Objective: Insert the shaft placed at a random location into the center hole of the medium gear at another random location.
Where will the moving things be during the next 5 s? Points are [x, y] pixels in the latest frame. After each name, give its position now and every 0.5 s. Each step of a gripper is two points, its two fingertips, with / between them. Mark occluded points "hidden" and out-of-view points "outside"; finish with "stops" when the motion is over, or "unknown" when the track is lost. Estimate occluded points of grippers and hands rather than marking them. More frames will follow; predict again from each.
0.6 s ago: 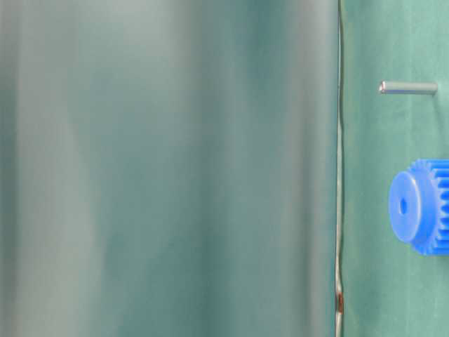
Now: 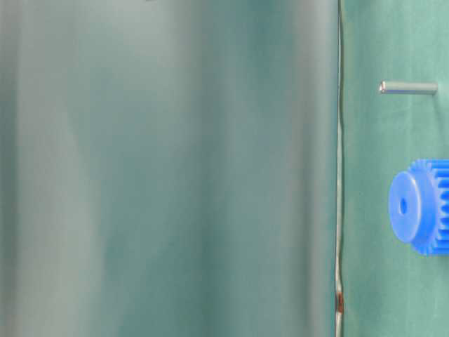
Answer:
silver metal shaft: [408, 88] [408, 88] [408, 88] [408, 87] [404, 86] [394, 91] [352, 103] [348, 128] [350, 194] [365, 213] [368, 212]
black robot gripper: outside outside [373, 95]/[356, 87] [399, 94]/[385, 85] [395, 92]/[392, 88] [386, 96]/[382, 92] [342, 107]/[340, 104] [339, 132]/[336, 128] [339, 199]/[336, 194] [354, 219]/[351, 213] [357, 218]/[354, 212]

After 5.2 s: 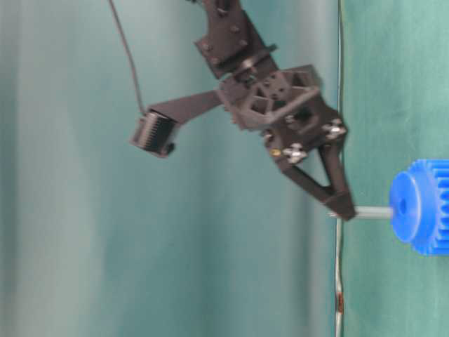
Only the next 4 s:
silver metal shaft: [361, 212] [363, 210] [382, 207] [404, 207] [408, 207] [409, 207] [409, 208] [410, 209] hidden
black robot gripper: [351, 218]/[348, 211] [353, 215]/[350, 209] [373, 213]/[370, 207] [395, 213]/[391, 207] [399, 214]/[396, 207] [400, 214]/[397, 208] [401, 214]/[397, 208] [405, 218]/[395, 205] [414, 225]/[390, 197]

